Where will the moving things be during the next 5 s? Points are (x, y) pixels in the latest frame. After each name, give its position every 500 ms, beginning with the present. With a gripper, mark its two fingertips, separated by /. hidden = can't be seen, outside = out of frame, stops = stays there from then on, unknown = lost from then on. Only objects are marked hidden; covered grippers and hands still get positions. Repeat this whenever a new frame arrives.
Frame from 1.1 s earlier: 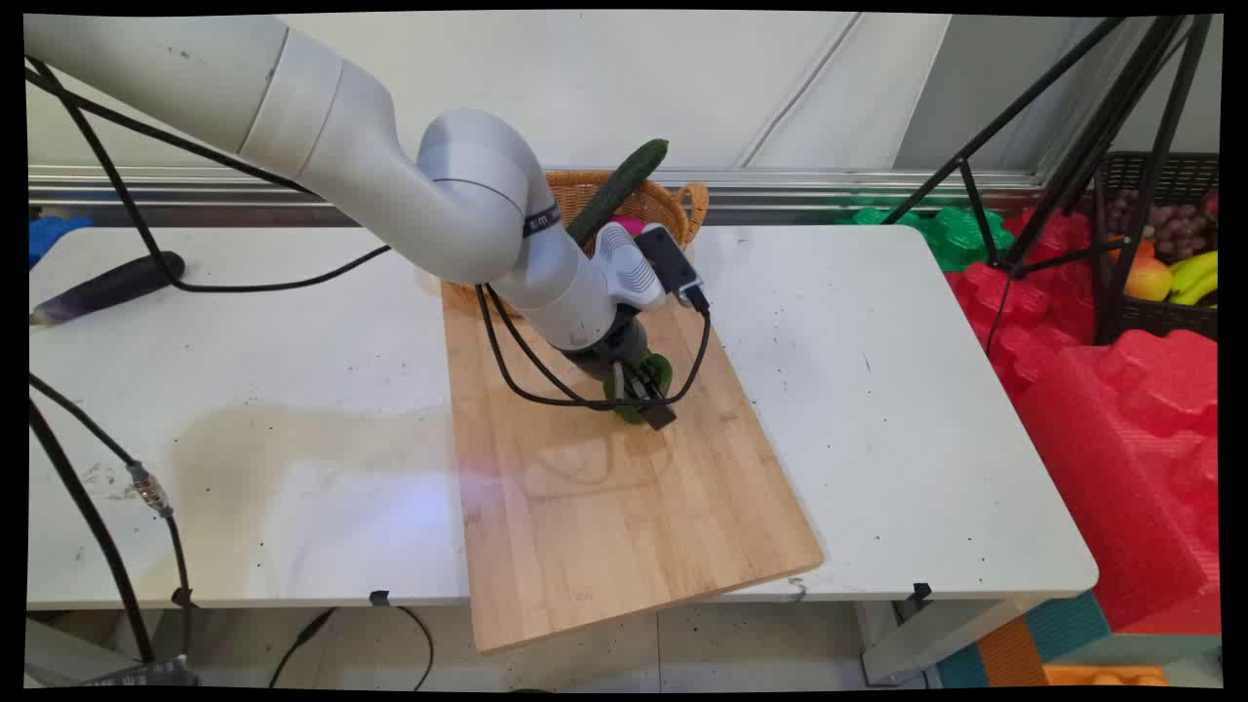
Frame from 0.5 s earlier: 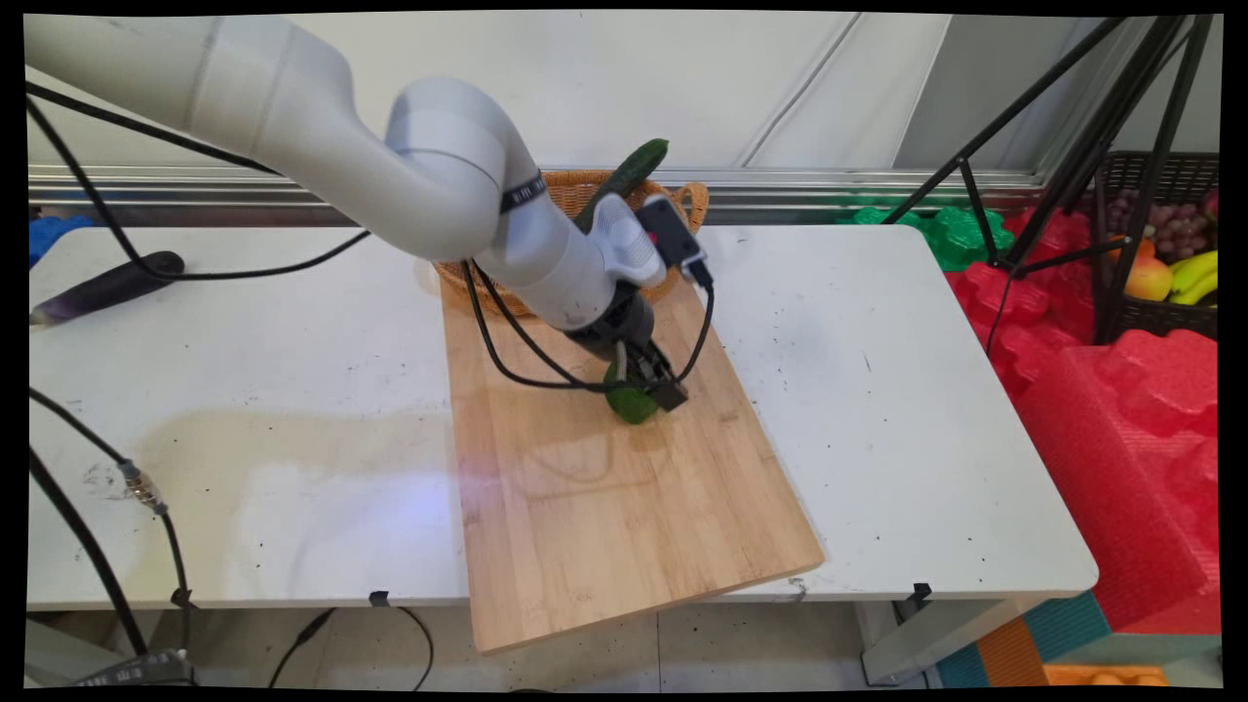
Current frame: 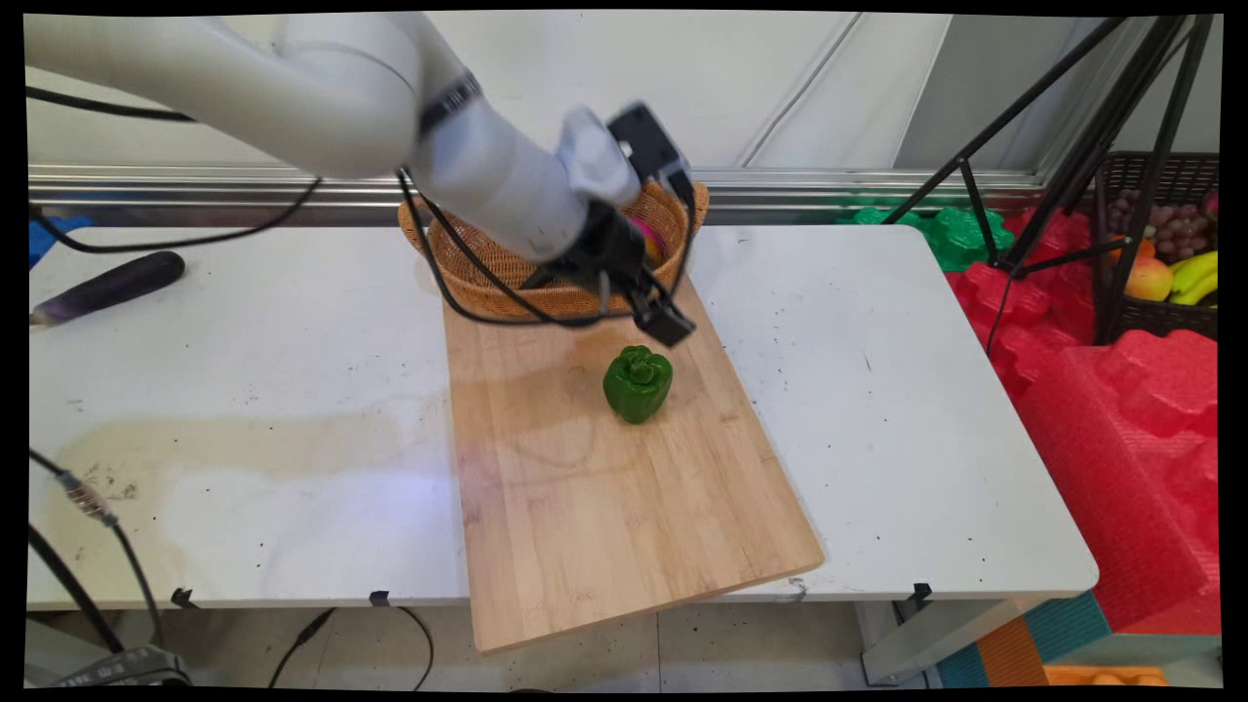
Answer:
green cucumber: (599, 209) (599, 209) (599, 209) (599, 209) (599, 209) (599, 209) (597, 207) (595, 205) (596, 156) (617, 101) (629, 111)
robot gripper: (679, 339)/(653, 298) (630, 280)/(619, 250) (582, 221)/(584, 202) (553, 190)/(561, 177) (564, 216)/(560, 199) (574, 241)/(558, 222) (576, 250)/(558, 232) (570, 245)/(559, 232) (566, 205)/(556, 192) (573, 166)/(565, 150) (571, 184)/(565, 165)

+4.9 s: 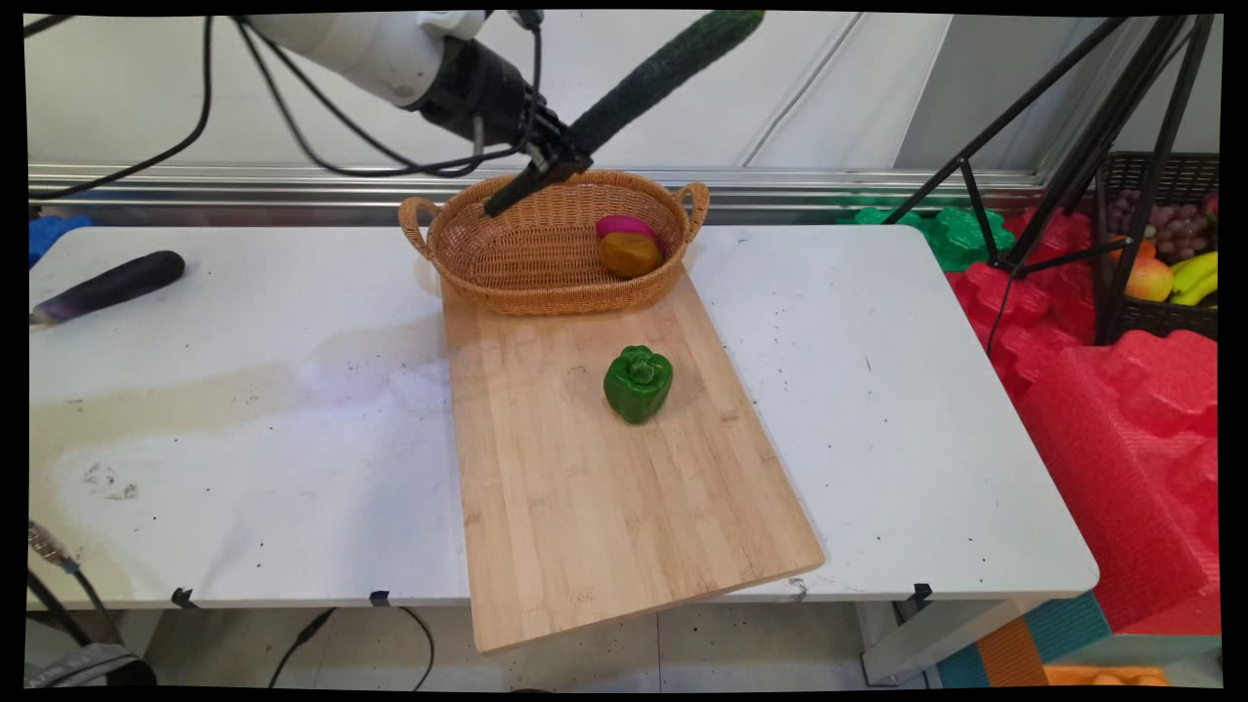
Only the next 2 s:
green cucumber: (630, 99) (624, 191) (595, 306) (594, 367) (593, 429)
robot gripper: (573, 172)/(567, 154) (552, 263)/(548, 239) (519, 372)/(517, 345) (523, 425)/(521, 396) (528, 477)/(526, 447)

